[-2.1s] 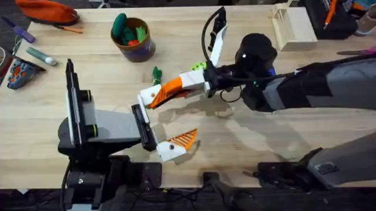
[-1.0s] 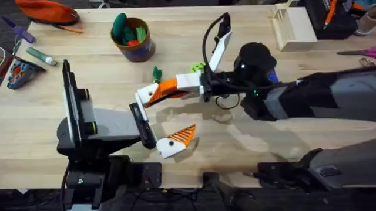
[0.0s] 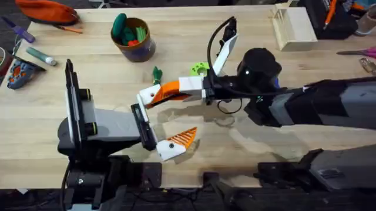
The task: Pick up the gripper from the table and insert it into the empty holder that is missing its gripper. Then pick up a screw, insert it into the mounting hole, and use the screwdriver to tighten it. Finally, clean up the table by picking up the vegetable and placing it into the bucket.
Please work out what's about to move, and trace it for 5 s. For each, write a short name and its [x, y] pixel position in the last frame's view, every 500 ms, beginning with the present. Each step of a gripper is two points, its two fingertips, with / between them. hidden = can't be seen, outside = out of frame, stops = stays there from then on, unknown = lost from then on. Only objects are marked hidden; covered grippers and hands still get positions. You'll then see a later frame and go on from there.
right gripper: [162, 90]/[164, 98] [163, 91]/[166, 99] [163, 91]/[166, 100] [163, 91]/[166, 100] [163, 91]/[166, 100] [162, 91]/[167, 100] [163, 89]/[170, 99] [170, 85]/[181, 95] [177, 80]/[193, 91] [196, 75]/[209, 82] [214, 69]/[225, 74]

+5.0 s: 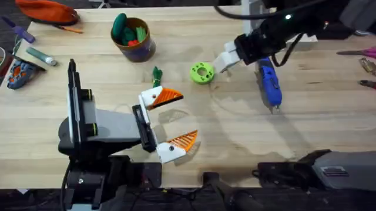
small black screw: [207, 76] hidden hidden hidden hidden hidden hidden [206, 77] [205, 72] [218, 50] hidden
right gripper: [214, 69]/[225, 74] [205, 78]/[219, 71] [199, 85]/[214, 70] [198, 86]/[212, 72] [201, 82]/[209, 74] [204, 79]/[207, 76] [204, 78]/[207, 76] [204, 78]/[207, 76] [204, 73]/[206, 70] [218, 49]/[221, 47] [219, 60]/[222, 57]

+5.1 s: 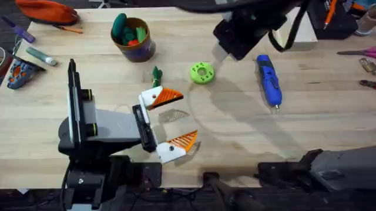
right gripper: [218, 64]/[221, 62] [193, 74]/[196, 72] [169, 84]/[172, 82] [153, 100]/[156, 98] [149, 100]/[152, 98] [150, 96]/[153, 94] stops

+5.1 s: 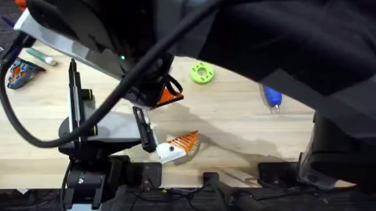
orange gripper finger: [165, 98] [165, 98] [165, 98] [165, 98] [165, 98] [165, 98] [165, 98] [165, 98] [169, 105] [172, 112] [173, 114]
small black screw: hidden hidden hidden [154, 96] [154, 96] [154, 96] [154, 96] [154, 96] [157, 104] [159, 112] [160, 113]
left gripper: [183, 97]/[198, 131] [183, 97]/[197, 131] [183, 97]/[197, 130] [183, 97]/[197, 131] [183, 97]/[197, 131] [183, 97]/[197, 131] [183, 97]/[197, 131] [183, 97]/[197, 131] [186, 104]/[194, 123] [189, 111]/[191, 115] [190, 112]/[190, 114]
right gripper: [153, 97]/[156, 95] [149, 107]/[162, 84] [149, 107]/[174, 66] [165, 78]/[194, 39] [206, 65]/[243, 35] [249, 68]/[294, 53] [258, 70]/[301, 61] [267, 72]/[307, 68] [267, 71]/[307, 68] [267, 71]/[307, 67] [262, 70]/[300, 66]

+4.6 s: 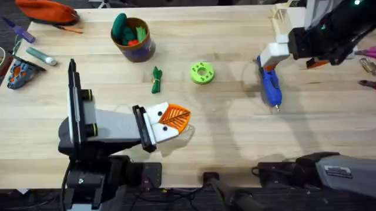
blue electric screwdriver: [269, 81] [269, 81] [269, 81] [269, 81] [269, 81] [269, 81] [269, 81] [270, 81] [269, 81] [269, 82] [276, 56]
right gripper: [267, 71]/[307, 67] [261, 69]/[298, 66] [258, 74]/[290, 72] [256, 74]/[287, 70] [252, 78]/[281, 73] [252, 79]/[279, 74] [254, 78]/[278, 74] [258, 77]/[277, 74] [261, 77]/[276, 75] [261, 77]/[276, 75] [266, 48]/[284, 47]

